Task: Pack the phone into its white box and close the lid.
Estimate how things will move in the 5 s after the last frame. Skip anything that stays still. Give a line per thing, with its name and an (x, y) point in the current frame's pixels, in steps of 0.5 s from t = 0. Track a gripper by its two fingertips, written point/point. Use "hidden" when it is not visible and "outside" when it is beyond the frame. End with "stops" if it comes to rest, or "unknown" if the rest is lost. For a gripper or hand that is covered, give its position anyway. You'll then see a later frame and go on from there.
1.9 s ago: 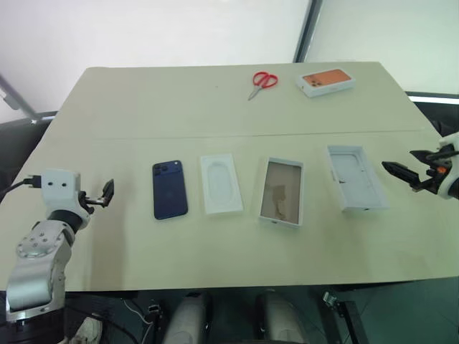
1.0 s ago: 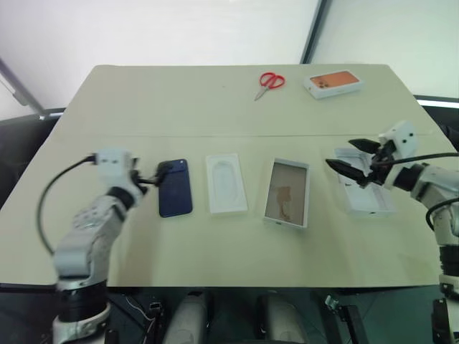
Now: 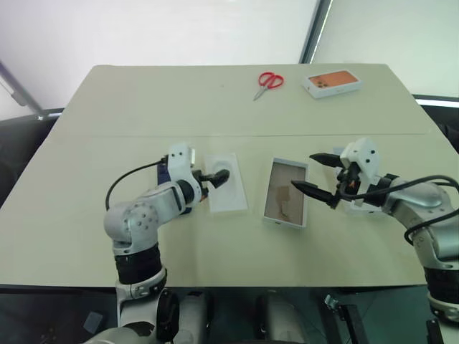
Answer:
white insert tray: (226, 183) (226, 183) (229, 183) (217, 165) (248, 171) (276, 184) (280, 189) (282, 189) (284, 189) stops
left gripper: (229, 171)/(214, 183) (229, 170)/(215, 183) (225, 180)/(220, 183) (206, 166)/(203, 169) (235, 167)/(232, 170) (264, 176)/(262, 179) (283, 172)/(269, 177) (236, 185)/(216, 173) (223, 201)/(205, 179) (223, 205)/(205, 182) (221, 205)/(203, 182)
right gripper: (290, 181)/(309, 156) (287, 187)/(303, 158) (285, 194)/(300, 165) (284, 192)/(299, 163) (305, 189)/(322, 160) (313, 192)/(332, 164) (306, 190)/(324, 164) (294, 190)/(294, 177) (288, 186)/(285, 178) (285, 184)/(283, 178) (279, 188)/(278, 185)

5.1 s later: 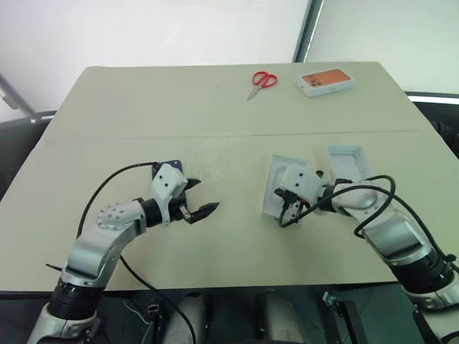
white insert tray: (285, 188) (278, 189) (269, 199) (269, 199) (263, 193) (265, 191) (256, 192) stops
white box base with brown interior: (284, 192) (278, 192) (269, 200) (269, 200) (263, 195) (265, 192) (257, 194) stops
left gripper: (219, 203)/(202, 181) (208, 200)/(189, 180) (202, 198)/(182, 179) (199, 198)/(178, 179) (199, 199)/(179, 181) (200, 197)/(179, 178) (199, 199)/(178, 181) (161, 166)/(137, 164) (158, 176)/(144, 182) (165, 184)/(154, 192) (176, 186)/(162, 195)
right gripper: (275, 193)/(275, 190) (265, 196)/(266, 193) (260, 209)/(262, 206) (263, 247)/(265, 216) (265, 228)/(266, 223) (277, 223)/(277, 219) (267, 225)/(267, 219) (239, 190)/(245, 170) (213, 192)/(216, 182) (195, 197)/(196, 193) (188, 196)/(188, 192)

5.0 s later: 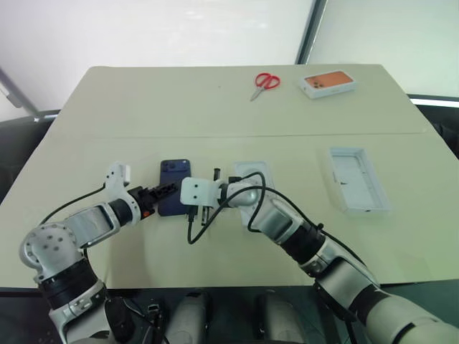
dark blue phone: (175, 187) (182, 188) (184, 183) (187, 172) (232, 181) (258, 189) (259, 190) (260, 192) stops
left gripper: (176, 186)/(162, 195) (174, 193)/(169, 199) (169, 186)/(170, 190) (171, 176)/(172, 179) (216, 182)/(217, 186) (244, 187)/(244, 192) (248, 185)/(243, 191) (252, 183)/(242, 190) (241, 181)/(230, 189) (239, 190)/(233, 194) (240, 198)/(238, 198)
right gripper: (188, 196)/(188, 192) (192, 196)/(192, 192) (193, 192)/(193, 188) (212, 166)/(213, 163) (261, 173)/(262, 170) (290, 177)/(292, 174) (290, 177)/(292, 174) (290, 177)/(292, 174) (289, 179)/(290, 176) (286, 190)/(287, 187) (283, 199)/(284, 196)

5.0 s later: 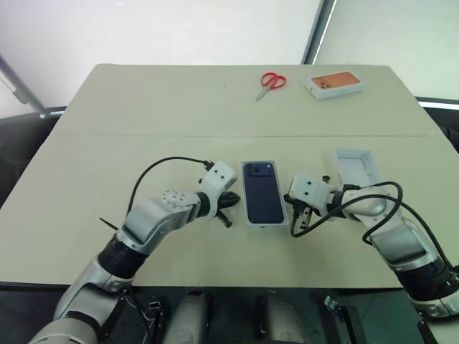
dark blue phone: (263, 193) (285, 193) (290, 195) (290, 194) (290, 194) (285, 193) (285, 193) (283, 193) hidden hidden hidden
white insert tray: (264, 193) (285, 193) (291, 196) (290, 195) (290, 195) (285, 194) (285, 194) (283, 193) hidden hidden hidden
white box base with brown interior: (264, 194) (285, 195) (291, 196) (290, 196) (290, 196) (285, 195) stops
white box lid with blue phone picture: (361, 181) (361, 181) (361, 181) (361, 181) (362, 181) (332, 152) (260, 164) (255, 168) (256, 176) (270, 184) (285, 192)
left gripper: (240, 198)/(238, 198) (264, 196)/(262, 196) (270, 199)/(268, 199) (244, 191)/(242, 191) (248, 203)/(246, 201) (225, 187)/(223, 185) (214, 179)/(212, 178) (229, 182)/(227, 181) (238, 176)/(236, 175) (251, 170)/(249, 169) (264, 164)/(262, 163)
right gripper: (283, 199)/(284, 196) (306, 200)/(307, 197) (312, 200)/(313, 197) (339, 173)/(357, 159) (339, 188)/(341, 191) (323, 168)/(327, 170) (255, 176)/(260, 179) (241, 172)/(246, 176) (254, 171)/(263, 171) (279, 172)/(293, 167) (303, 173)/(323, 163)

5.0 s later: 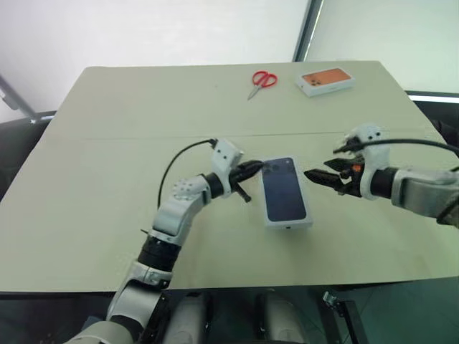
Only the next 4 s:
white box base with brown interior: (285, 196) (288, 196) (291, 196) stops
white box lid with blue phone picture: (285, 192) (288, 193) (291, 193) (295, 192) stops
left gripper: (264, 164)/(262, 163) (258, 173)/(256, 171) (267, 191)/(264, 189) (272, 189)/(270, 188) (270, 189)/(268, 187) (274, 163)/(272, 162) (285, 173)/(283, 171) (240, 148)/(237, 147) (153, 173)/(150, 172)
right gripper: (303, 173)/(323, 163) (308, 178)/(320, 169) (311, 181)/(314, 177) (315, 182)/(316, 179) (315, 186)/(316, 183) (312, 201)/(314, 198) (308, 218)/(310, 215) (328, 158)/(331, 156) (329, 160)/(331, 158)

